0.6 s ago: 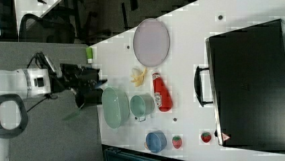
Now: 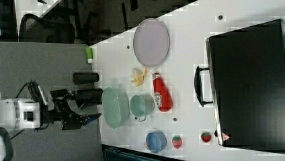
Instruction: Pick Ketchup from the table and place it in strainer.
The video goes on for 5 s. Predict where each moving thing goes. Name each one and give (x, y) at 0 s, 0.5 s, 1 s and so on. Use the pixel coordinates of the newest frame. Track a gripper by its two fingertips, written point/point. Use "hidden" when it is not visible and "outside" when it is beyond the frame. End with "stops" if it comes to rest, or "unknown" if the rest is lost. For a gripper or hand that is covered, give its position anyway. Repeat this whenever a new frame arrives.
red ketchup bottle: (162, 93) (162, 93) (162, 93) (162, 93) (163, 93) (161, 93) (149, 95) (137, 96) (124, 98) (112, 102) (103, 106)
black robot gripper: (101, 115)/(81, 93) (121, 105)/(108, 92) (141, 95)/(134, 91) (154, 94)/(148, 92) (164, 95)/(158, 94) (170, 97)/(164, 96) (158, 99)/(152, 98) (147, 101)/(140, 100) (135, 103)/(127, 102) (121, 107)/(113, 106) (112, 111)/(104, 111)

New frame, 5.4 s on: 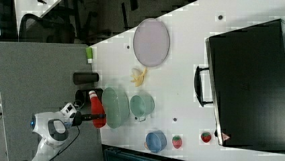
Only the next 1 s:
red ketchup bottle: (98, 110) (107, 110) (116, 110)
black robot gripper: (106, 116)/(98, 116) (111, 115)/(104, 115) (115, 114)/(109, 114)

